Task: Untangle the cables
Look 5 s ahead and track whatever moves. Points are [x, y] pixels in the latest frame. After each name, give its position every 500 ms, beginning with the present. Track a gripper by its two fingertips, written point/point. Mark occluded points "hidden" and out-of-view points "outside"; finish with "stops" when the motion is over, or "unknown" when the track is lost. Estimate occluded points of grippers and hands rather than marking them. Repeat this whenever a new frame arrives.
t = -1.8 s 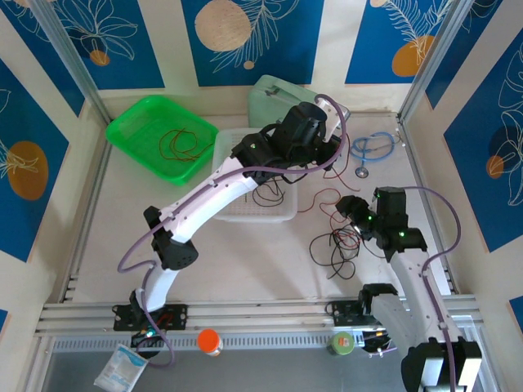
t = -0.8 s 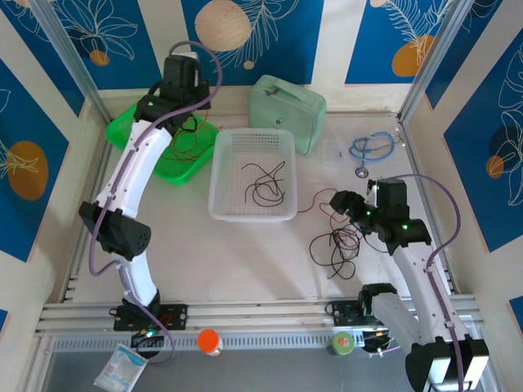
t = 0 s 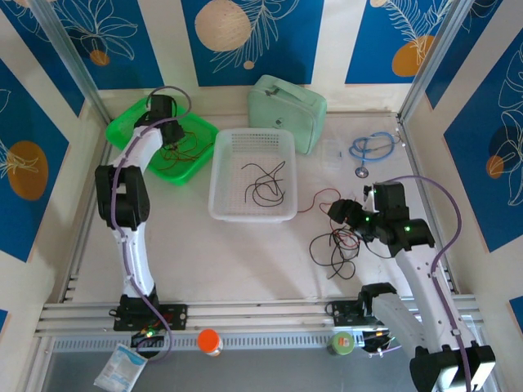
red cable: [328, 206] [328, 206] [328, 206] [328, 206] [328, 205] [328, 181] [316, 178] [302, 192] [296, 196] [293, 192] [278, 177]
robot's left gripper: [169, 137]/[174, 135] [160, 139]/[185, 130] [160, 107]/[191, 101] [174, 131]/[206, 130] [174, 134]/[207, 134] [202, 147]/[233, 153] [260, 154]/[281, 165] [280, 153]/[293, 170] [292, 154]/[297, 173] [295, 168]/[295, 174] [283, 167]/[283, 167]
robot's right gripper: [332, 212]/[349, 223] [335, 212]/[353, 224] [327, 208]/[343, 216] [316, 189]/[330, 196] [317, 195]/[322, 197] [328, 168]/[328, 168] [315, 171]/[315, 171] [303, 188]/[303, 188] [298, 188]/[298, 188] [302, 177]/[302, 177] [308, 175]/[308, 173]

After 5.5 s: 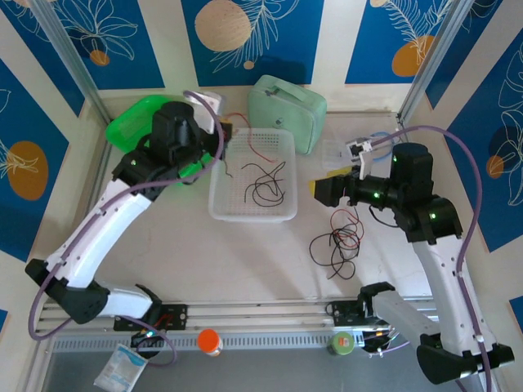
red cable: [244, 145] [181, 141] [169, 149] [172, 151] stops
black cable: [333, 254] [333, 254] [333, 254] [333, 254] [333, 254] [333, 254] [332, 257] [334, 245] [347, 210] [359, 183] [361, 166]
black cable: [342, 250] [342, 250] [342, 250] [342, 250] [342, 250] [342, 250] [339, 251] [335, 248] [331, 243] [328, 244] [322, 245]
robot's left gripper: [230, 125]/[230, 125] [164, 115]/[164, 115] [157, 129]/[157, 129] [158, 146]/[175, 138] [147, 108]/[174, 99] [136, 108]/[166, 99] [134, 122]/[164, 113] [155, 139]/[185, 133] [198, 151]/[223, 153] [261, 183]/[279, 203] [292, 200]/[309, 224]
robot's right gripper: [310, 183]/[329, 174] [322, 204]/[343, 211] [319, 223]/[340, 233] [330, 230]/[352, 242] [324, 244]/[341, 252] [310, 256]/[325, 258] [312, 255]/[312, 255] [313, 239]/[313, 239] [342, 199]/[342, 199] [351, 169]/[351, 169] [357, 146]/[357, 146]

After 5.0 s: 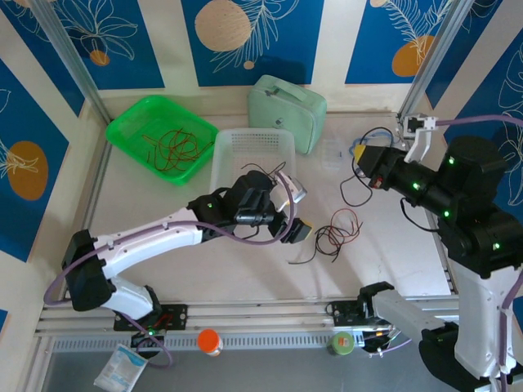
black cable: [364, 167] [311, 153] [287, 170] [270, 185] [267, 188] stops
robot's left gripper: [293, 201]/[310, 225] [246, 189]/[272, 208] [218, 193]/[248, 210] [212, 192]/[243, 208] [232, 198]/[260, 216] [293, 214]/[310, 230] [330, 224]/[338, 233] [325, 224]/[333, 233] [324, 228]/[328, 234] [323, 230]/[325, 234] [327, 227]/[327, 227]
robot's right gripper: [358, 147]/[358, 147] [302, 134]/[303, 134] [256, 153]/[256, 153] [250, 176]/[254, 177] [247, 164]/[263, 166] [320, 161]/[336, 166] [365, 184]/[381, 192] [365, 188]/[381, 197] [365, 190]/[380, 198] [365, 190]/[381, 198] [361, 196]/[376, 204]

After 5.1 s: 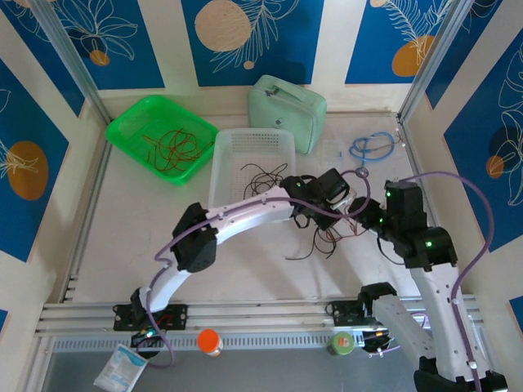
black cable: [335, 226] [342, 211] [343, 208] [347, 208] [357, 215] [365, 224] [363, 222] [361, 220] [360, 218] [352, 205] [343, 202]
red cable: [343, 222] [346, 215] [346, 214] [348, 212] [357, 219] [366, 226] [365, 221] [364, 219] [363, 219] [352, 215] [344, 220]
robot's left gripper: [331, 218]/[331, 218] [340, 196]/[340, 196] [338, 195]/[338, 195] [339, 196]/[339, 196] [339, 193]/[339, 193] [319, 172]/[319, 172] [331, 206]/[341, 219] [348, 208]/[355, 224] [362, 210]/[362, 210] [346, 193]/[346, 193] [341, 194]/[341, 194]
robot's right gripper: [356, 207]/[371, 214] [348, 231]/[360, 241] [354, 214]/[365, 223] [355, 213]/[358, 216] [377, 213]/[378, 214] [391, 232]/[391, 233] [382, 225]/[382, 226] [378, 219]/[378, 220] [378, 219]/[378, 219] [372, 213]/[384, 230] [370, 190]/[384, 207]

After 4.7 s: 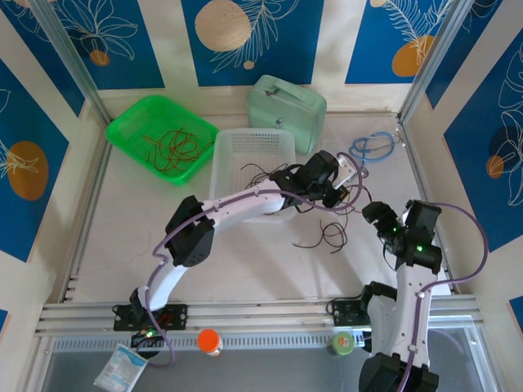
black cable: [349, 200] [341, 203] [338, 204] [334, 203] [331, 202] [327, 200] [325, 201] [323, 201] [320, 202] [296, 188] [271, 174]
red cable: [348, 214] [343, 222] [340, 227] [338, 228] [336, 229] [334, 229] [330, 231] [327, 232] [324, 233] [331, 229] [339, 224]
black cable: [327, 238] [327, 238] [327, 238] [327, 238] [327, 238] [327, 238] [327, 238] [327, 238] [327, 238] [328, 231] [330, 224]
robot's left gripper: [345, 192]/[345, 192] [339, 194]/[339, 194] [337, 194]/[337, 194] [332, 189]/[332, 190] [327, 186]/[328, 186] [323, 181]/[323, 181] [325, 178]/[325, 178] [324, 178]/[324, 178] [326, 172]/[326, 172] [308, 160]/[308, 160] [276, 137]/[277, 137]
robot's right gripper: [370, 211]/[384, 230] [372, 178]/[385, 193] [351, 177]/[362, 192] [338, 195]/[346, 206] [333, 195]/[339, 202] [335, 199]/[340, 204] [327, 203]/[333, 209] [320, 208]/[326, 215] [321, 220]/[321, 220] [361, 217]/[361, 217] [366, 223]/[366, 223]

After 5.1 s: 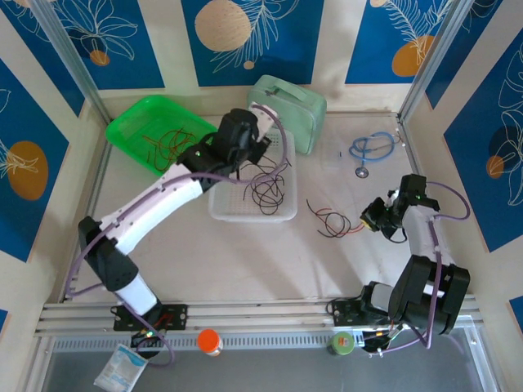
black cable: [264, 170] [250, 176] [249, 181] stops
red cable: [341, 223] [343, 212] [351, 188] [352, 176] [366, 180] [391, 188] [388, 183] [384, 170] [362, 168] [326, 188] [317, 195]
black cable: [330, 222] [330, 222] [337, 214] [338, 209] [339, 210] [342, 211] [337, 217] [333, 220] stops
robot's left gripper: [258, 130]/[258, 130] [245, 166]/[259, 171] [252, 159]/[274, 170] [301, 194]/[315, 219] [332, 198]/[339, 211] [349, 207]/[349, 208] [342, 208]/[355, 221] [319, 196]/[336, 218] [277, 199]/[295, 228] [298, 185]/[317, 218] [310, 163]/[327, 187]
robot's right gripper: [364, 221]/[364, 221] [359, 199]/[359, 199] [358, 172]/[359, 172] [362, 158]/[362, 159] [364, 161]/[364, 161] [401, 153]/[401, 153] [405, 158]/[405, 159] [407, 145]/[407, 145] [378, 144]/[378, 145] [341, 166]/[341, 166] [322, 172]/[322, 172]

